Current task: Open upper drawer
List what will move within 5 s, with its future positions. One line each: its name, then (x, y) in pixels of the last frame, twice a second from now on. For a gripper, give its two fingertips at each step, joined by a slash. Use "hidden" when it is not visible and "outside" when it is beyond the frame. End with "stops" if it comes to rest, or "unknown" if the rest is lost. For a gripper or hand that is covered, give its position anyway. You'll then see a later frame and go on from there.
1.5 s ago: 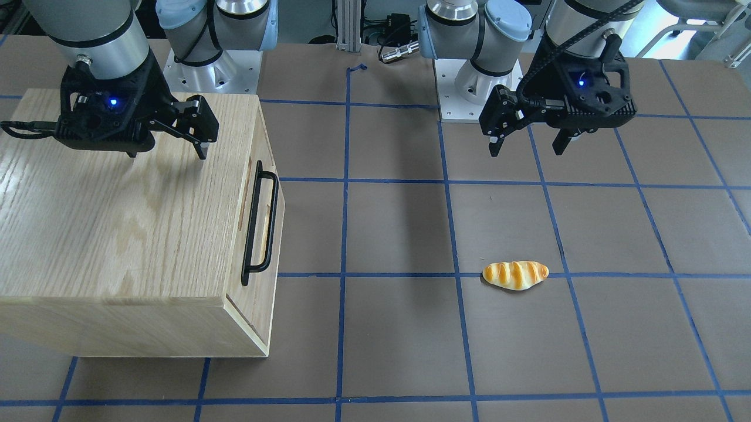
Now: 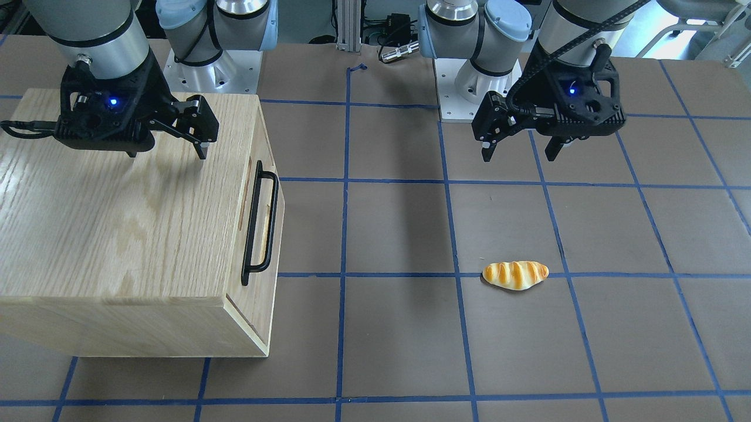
wooden upper drawer with black handle: (188, 215) (188, 215) (188, 215) (188, 215) (188, 215) (188, 215) (193, 215) (207, 215) (230, 215) (253, 215) (273, 215)
robot's left gripper: (545, 157)/(487, 158) (517, 173)/(460, 174) (416, 206)/(363, 200) (342, 222)/(290, 215) (320, 226)/(269, 222) (317, 229)/(266, 225) (319, 235)/(268, 230) (334, 237)/(283, 230) (349, 234)/(298, 226) (382, 234)/(332, 227) (403, 230)/(354, 222)

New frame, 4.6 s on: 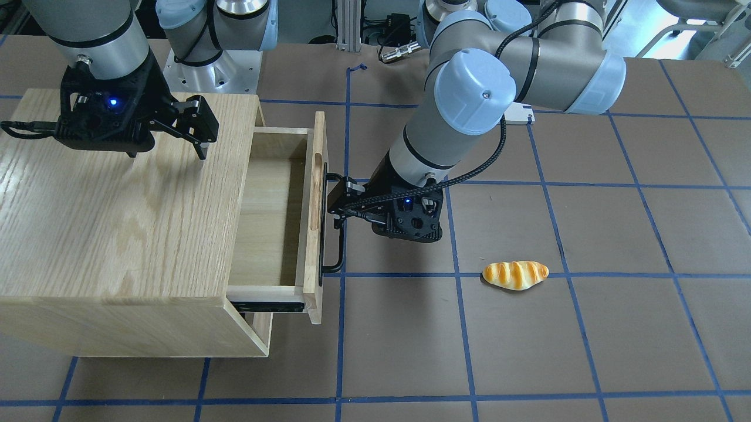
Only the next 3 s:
wooden upper drawer with black handle: (258, 215) (277, 215) (289, 215) stops
robot's left gripper: (388, 233)/(339, 225) (408, 229)/(359, 221) (427, 225)/(378, 217) (437, 221)/(389, 213) (485, 206)/(436, 198) (554, 150)/(497, 147) (554, 134)/(496, 135)

